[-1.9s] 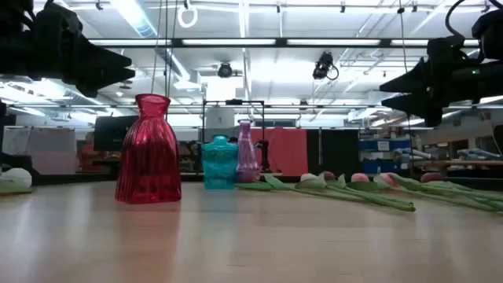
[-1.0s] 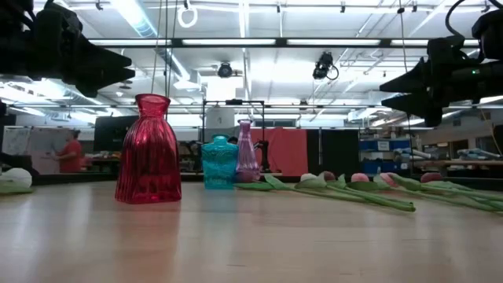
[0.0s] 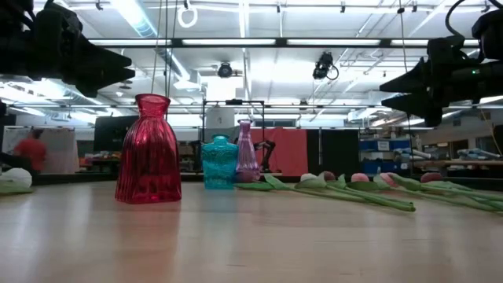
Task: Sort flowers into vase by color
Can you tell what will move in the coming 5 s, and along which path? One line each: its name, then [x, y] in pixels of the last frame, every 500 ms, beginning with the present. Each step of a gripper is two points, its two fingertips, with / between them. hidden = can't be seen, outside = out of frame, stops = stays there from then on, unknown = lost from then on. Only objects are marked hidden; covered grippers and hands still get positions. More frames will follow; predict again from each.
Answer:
dark red tulip: [464, 191] [464, 191] [464, 191] [464, 191] [464, 191] [464, 191] [464, 191] [464, 191] [464, 191] [456, 183] [417, 144]
robot's left gripper: [135, 73]/[131, 62] [135, 73]/[131, 63] [135, 70]/[131, 59] [133, 47]/[129, 31] [133, 48]/[129, 31] [131, 36]/[123, 17] [143, 49]/[139, 36] [155, 62]/[154, 54] [154, 63]/[156, 56] stops
robot's right gripper: [379, 90]/[381, 104] [379, 90]/[381, 104] [379, 90]/[381, 104] [379, 88]/[381, 101] [381, 62]/[382, 79] [377, 69]/[374, 91] [373, 113]/[381, 124] [426, 160]/[446, 160] [433, 180]/[453, 176] [442, 193]/[449, 193] [376, 125]/[377, 125]

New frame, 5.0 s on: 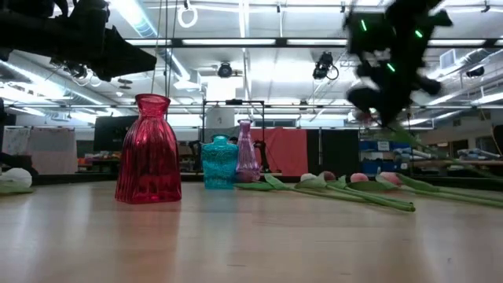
dark red tulip: [417, 144] [278, 47] [256, 53] [249, 81] [244, 95] [246, 102] [248, 105] stops
dark red tulip: [359, 190] [359, 190] [359, 190] [359, 190] [359, 190] [359, 190] [359, 190] [359, 190] [359, 190] [323, 143] [263, 64]
robot's right gripper: [376, 125]/[377, 125] [272, 18]/[273, 18] [265, 7]/[266, 8] [252, 44]/[253, 45] [242, 63]/[247, 66] [268, 81]/[276, 87] [310, 151]/[321, 155] [328, 167]/[337, 168] [328, 187]/[336, 187] [310, 156]/[311, 156] [246, 32]/[246, 32]

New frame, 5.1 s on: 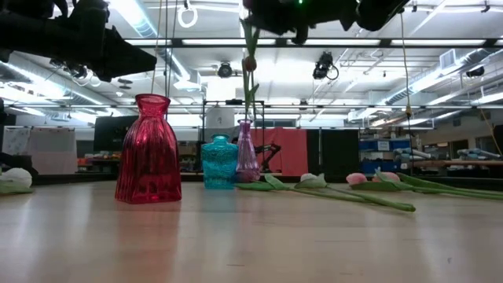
dark red tulip: [251, 49] [252, 35] [251, 49] [254, 44] [255, 47] [251, 74] [254, 85] [258, 93] [263, 94] stops
robot's right gripper: [246, 20]/[247, 20] outside [253, 6]/[254, 6] outside [258, 5]/[258, 5] [247, 39]/[248, 40] [244, 60]/[249, 63] [252, 66]/[260, 72] [287, 83]/[295, 90] [320, 107]/[329, 111] [383, 153]/[393, 155]

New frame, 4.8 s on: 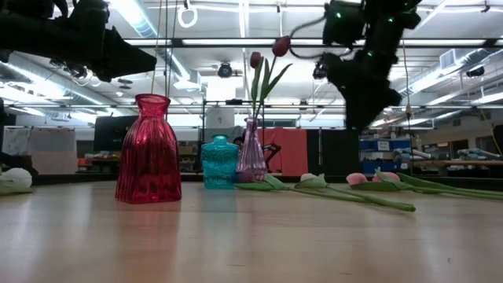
pink tulip: [434, 189] [434, 189] [434, 189] [434, 189] [432, 170] [318, 98] [253, 62] [214, 45] [216, 57] [216, 65] [215, 73]
pink tulip: [412, 188] [412, 188] [412, 188] [412, 188] [399, 188] stops
robot's right gripper: [350, 132]/[359, 135] [433, 166]/[444, 166] [442, 167]/[455, 167] [465, 197]/[476, 193] [467, 169]/[467, 169] [290, 84]/[290, 85] outside [219, 24]/[219, 24] [218, 37]/[218, 37] [215, 68]/[219, 70] [227, 79]/[234, 86]

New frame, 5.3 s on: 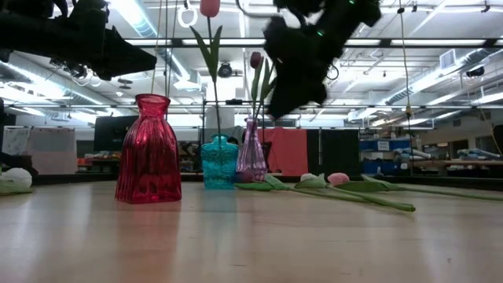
pink tulip: [215, 77] [215, 77] [215, 77] [215, 77] [211, 79] [198, 86] stops
pink tulip: [399, 188] [399, 188] [398, 188] [384, 183] [318, 145] [242, 69] [228, 54] [219, 68] [210, 84] [206, 94] [205, 95]
white tulip: [348, 192] [348, 192] [348, 192] [344, 192] [329, 192] stops
robot's right gripper: [269, 117]/[276, 122] [394, 171]/[402, 170] [414, 191]/[418, 189] [420, 186]/[420, 186] [307, 146]/[307, 146] [246, 65]/[246, 65] [230, 36]/[230, 36] [217, 53]/[217, 53] [223, 101]/[226, 102] [254, 141]/[261, 142] [286, 178]/[293, 178]

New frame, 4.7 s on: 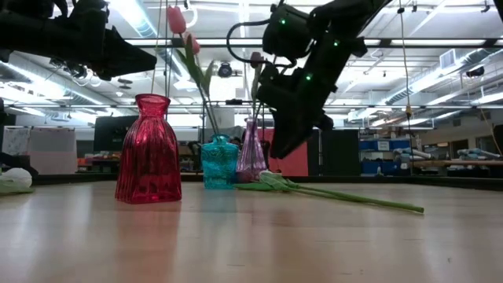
white tulip: [329, 192] [334, 191] [354, 189] [350, 140] [208, 4] [186, 8] [173, 19] [172, 50] [168, 75] [163, 80] [163, 80]
robot's left gripper: [155, 66]/[156, 60] [155, 67]/[156, 62] [155, 71]/[156, 66] [155, 71]/[156, 66] [155, 70]/[157, 65] [155, 69]/[157, 64] [157, 70]/[159, 64] [157, 71]/[159, 66] [113, 62]/[81, 42] [8, 127]/outside [11, 160]/outside
robot's right gripper: [274, 156]/[281, 157] [298, 187]/[305, 186] [319, 186]/[320, 186] [303, 129]/[303, 129] outside outside outside [174, 10]/[175, 13] [237, 57]/[240, 65] [258, 63]/[262, 68] [262, 72]/[265, 74]

